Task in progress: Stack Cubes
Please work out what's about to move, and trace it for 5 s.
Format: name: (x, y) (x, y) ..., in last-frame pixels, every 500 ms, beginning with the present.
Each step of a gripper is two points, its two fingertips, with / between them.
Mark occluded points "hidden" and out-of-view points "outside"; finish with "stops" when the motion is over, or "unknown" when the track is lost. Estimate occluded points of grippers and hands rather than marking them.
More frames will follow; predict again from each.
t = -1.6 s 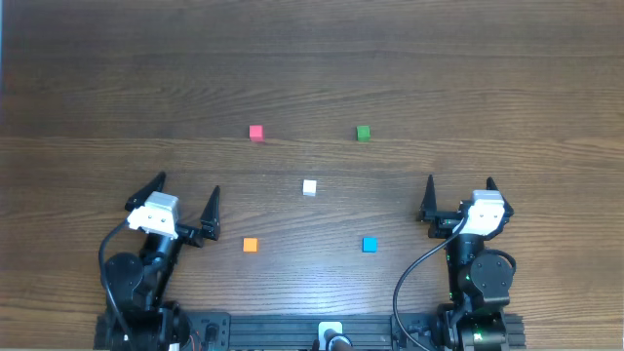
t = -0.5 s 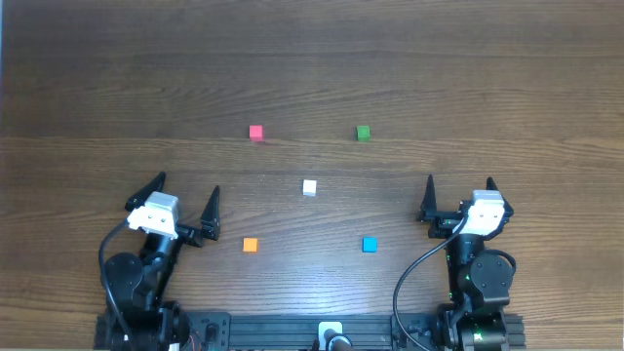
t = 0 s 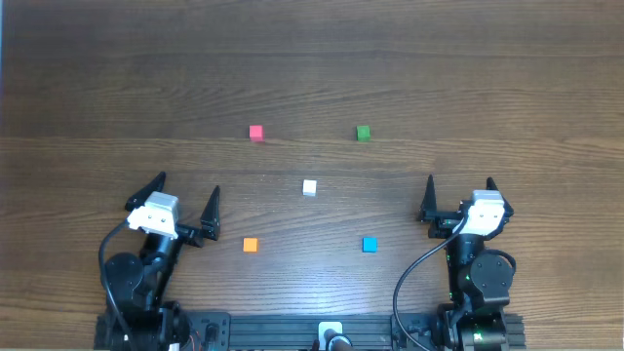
robot's left gripper: (165, 174)/(215, 186) (165, 174)/(215, 186) (165, 174)/(215, 186) (166, 172)/(216, 184) (187, 124)/(230, 129) (228, 119)/(272, 116) (231, 131)/(272, 128) (240, 129)/(276, 128) (250, 133)/(267, 132) (254, 135)/(263, 134) (306, 159)/(317, 159)

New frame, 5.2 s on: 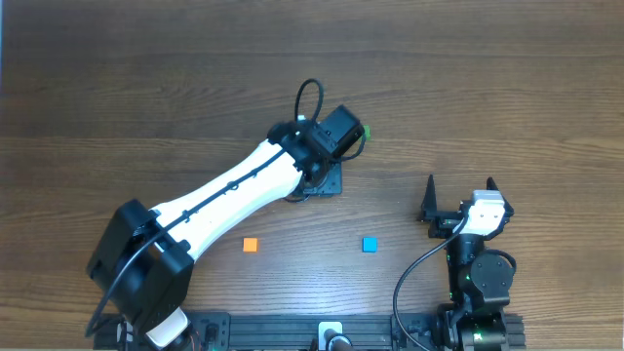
robot's left gripper: (311, 182)/(322, 181) (309, 183)/(319, 182) (306, 183)/(316, 182) (304, 183)/(314, 182) (305, 182)/(315, 181) (293, 185)/(326, 181) (278, 180)/(326, 173) (236, 233)/(283, 226) (236, 247)/(279, 239) (239, 247)/(277, 240) (244, 242)/(270, 241)

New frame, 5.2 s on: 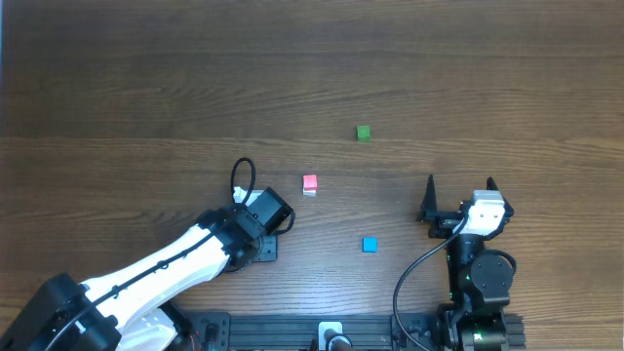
robot's left gripper: (248, 241)/(266, 240) (252, 241)/(262, 240) (284, 193)/(295, 192) (308, 175)/(318, 174) (307, 177)/(318, 176) (308, 177)/(318, 176) (304, 176)/(314, 175) (305, 175)/(315, 174) (302, 175)/(318, 173) (290, 174)/(333, 168) (291, 141)/(340, 130)

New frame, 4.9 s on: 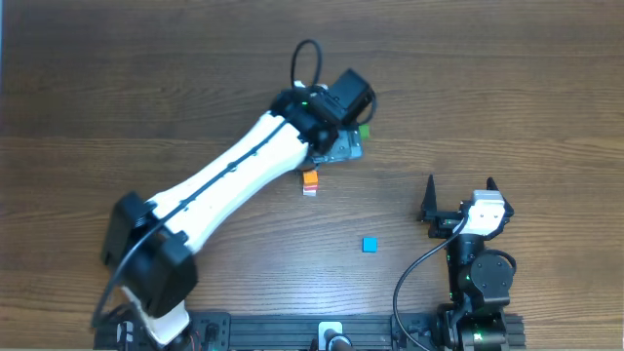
robot's left gripper: (297, 153)/(345, 144) (182, 72)/(236, 45) (121, 139)/(179, 139) (152, 164)/(205, 172) (157, 174)/(207, 179) stops
robot's right gripper: (433, 177)/(486, 179) (433, 177)/(486, 179) (433, 177)/(486, 179) (433, 177)/(486, 179) (433, 177)/(486, 179) (433, 177)/(486, 179) (433, 174)/(486, 176) (405, 159)/(454, 147) (372, 90)/(417, 90) (340, 115)/(384, 112) (347, 134)/(387, 130)

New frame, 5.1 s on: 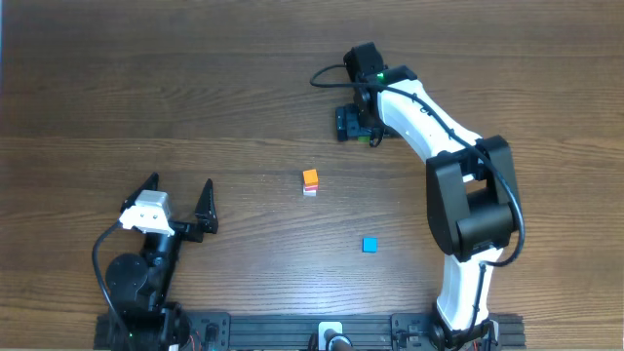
robot's right gripper: (348, 134)/(387, 131) (354, 135)/(376, 133) (354, 136)/(368, 134) (358, 136)/(367, 135) (360, 137)/(366, 136) (325, 134)/(332, 132) (305, 157)/(312, 156) (306, 174)/(313, 173) stops

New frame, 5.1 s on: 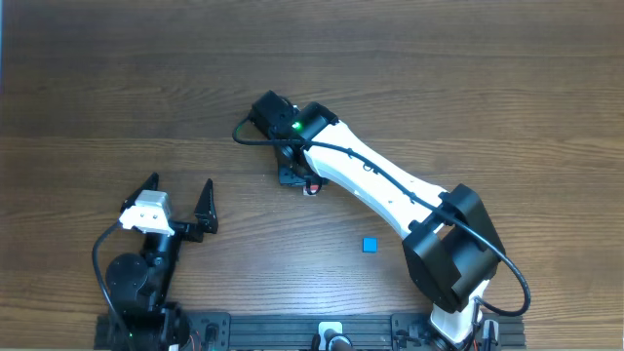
robot's right gripper: (307, 175)/(314, 175) (308, 174)/(315, 174) (308, 174)/(315, 174) (304, 176)/(320, 175) (290, 178)/(335, 175) (306, 190)/(358, 183) (350, 239)/(399, 237) (351, 244)/(396, 246) (356, 243)/(389, 245) (360, 242)/(383, 243) (365, 241)/(378, 241)

